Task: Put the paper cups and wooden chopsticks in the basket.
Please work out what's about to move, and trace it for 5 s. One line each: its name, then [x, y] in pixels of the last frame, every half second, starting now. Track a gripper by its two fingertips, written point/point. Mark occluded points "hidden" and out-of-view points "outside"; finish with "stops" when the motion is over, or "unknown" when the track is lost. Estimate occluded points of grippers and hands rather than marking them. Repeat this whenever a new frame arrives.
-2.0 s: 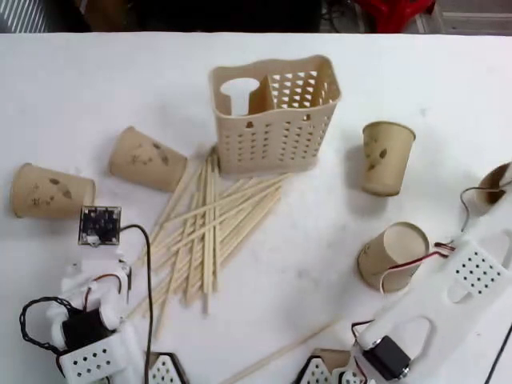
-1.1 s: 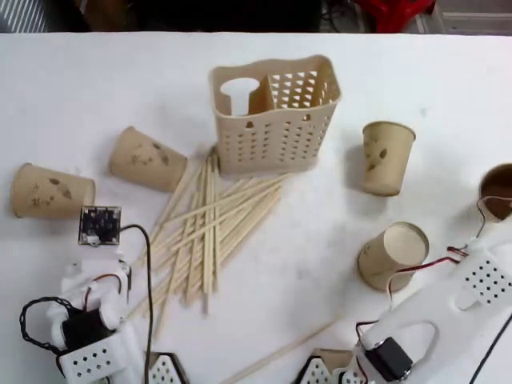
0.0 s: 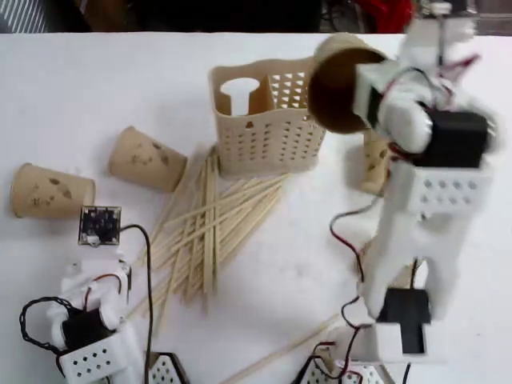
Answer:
brown paper cup: [346, 84] [306, 83] [303, 87] stops
brown paper cup: [393, 256] [393, 256] [393, 256] [393, 256] [392, 257] [391, 258] [432, 226] [449, 208] [432, 214] [432, 214] [442, 211]
right gripper: [362, 90]/[376, 91] [322, 86]/[336, 86] [322, 78]/[352, 78] [394, 103]/[423, 108] [397, 172]/[426, 168] [378, 250]/[408, 234] [438, 210]/[462, 202] [482, 178]/[502, 181] [472, 190]/[493, 197] [458, 192]/[480, 197] [475, 192]/[495, 199]

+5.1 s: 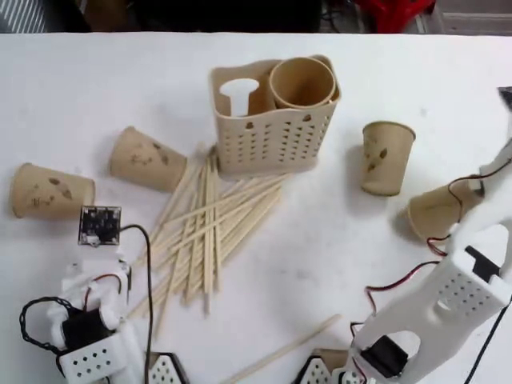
brown paper cup: [444, 210] [472, 214] [494, 216] [494, 216] [494, 218] [488, 224] [469, 215] [426, 147] [366, 73] [310, 50] [313, 71]
right gripper: [478, 192]/[498, 200] outside outside [484, 207]/[501, 213] [473, 209]/[492, 212] [472, 212]/[486, 215] [475, 203]/[486, 206] [446, 147]/[456, 150] [385, 86]/[398, 88] [330, 63]/[344, 65] [334, 71]/[351, 73]

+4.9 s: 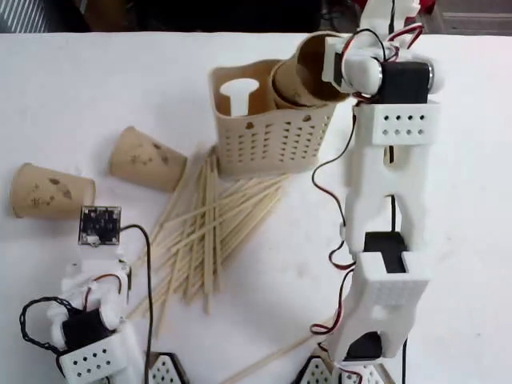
brown paper cup: [314, 70] [310, 75] [306, 79] [302, 84] stops
brown paper cup: [387, 158] [387, 158] [387, 158] [387, 158] [388, 167] [389, 177] [388, 204] [384, 234] [390, 235] [386, 189] [352, 103]
right gripper: [330, 67]/[346, 69] [352, 84]/[371, 87] [374, 100]/[397, 106] [396, 117]/[422, 125] [398, 130]/[418, 136] [399, 143]/[414, 148] [398, 175]/[410, 178] [399, 228]/[409, 232] [406, 242]/[417, 246] [402, 200]/[414, 204] [371, 121]/[385, 123]

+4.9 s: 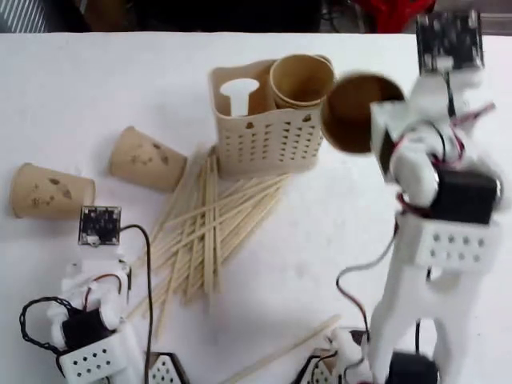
brown paper cup: [362, 113] [311, 63] [308, 73] [306, 74] [303, 78] stops
left gripper: [106, 261]/[98, 261] [106, 261]/[98, 261] [106, 261]/[98, 261] [106, 261]/[98, 261] [106, 261]/[98, 261] [106, 261]/[98, 261] [105, 260]/[96, 259] [91, 256]/[80, 254] [50, 258]/[36, 258] [37, 187]/[16, 192] [47, 181]/[29, 185]
right gripper: [381, 131]/[395, 134] [330, 78]/[345, 79] [325, 82]/[341, 82] [324, 72]/[346, 73] [318, 73]/[346, 75] [312, 95]/[338, 95] [325, 109]/[352, 109] [348, 185]/[371, 183] [329, 265]/[345, 255] [328, 276]/[341, 269] [328, 277]/[340, 270]

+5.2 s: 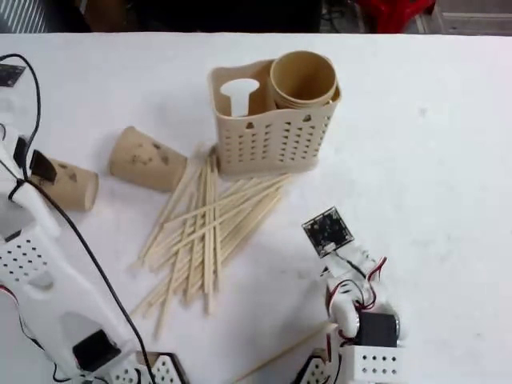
brown paper cup: [58, 184] [99, 192] [140, 199] [140, 195] [139, 191] [146, 189] [163, 192] [180, 196] [189, 198] [171, 208] [149, 223]
brown paper cup: [147, 160] [154, 146] [162, 132] [162, 127] [163, 123] stops
left gripper: [54, 178]/[38, 181] [106, 185]/[83, 181] [157, 192]/[128, 181] [134, 176]/[101, 168] [111, 159]/[74, 156] [111, 155]/[73, 150] [148, 169]/[111, 157] [184, 182]/[150, 163] [208, 182]/[175, 160] [206, 168]/[171, 149] [193, 178]/[158, 159]

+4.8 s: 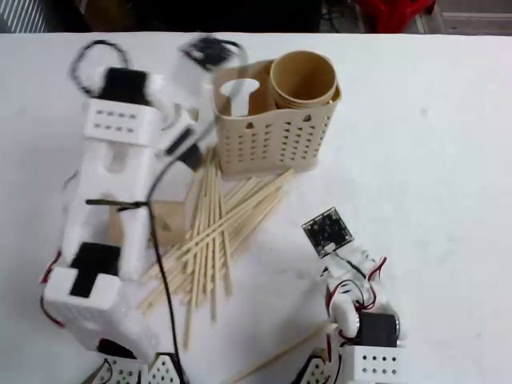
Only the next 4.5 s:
brown paper cup: [147, 224] [151, 220] [155, 217] [156, 197] [141, 165] [128, 111] [230, 77] [277, 66] [288, 70] [299, 74]
brown paper cup: [163, 120] [163, 120] [163, 120] [163, 120] [164, 118] [167, 110] [164, 113] hidden hidden hidden
left gripper: [198, 166]/[162, 147] [186, 196]/[152, 177] [173, 226]/[142, 206] [154, 228]/[138, 216] [133, 197]/[125, 192] [126, 146]/[119, 142] [210, 115]/[204, 110] [250, 99]/[240, 91] [260, 94]/[243, 82] [270, 89]/[247, 73]

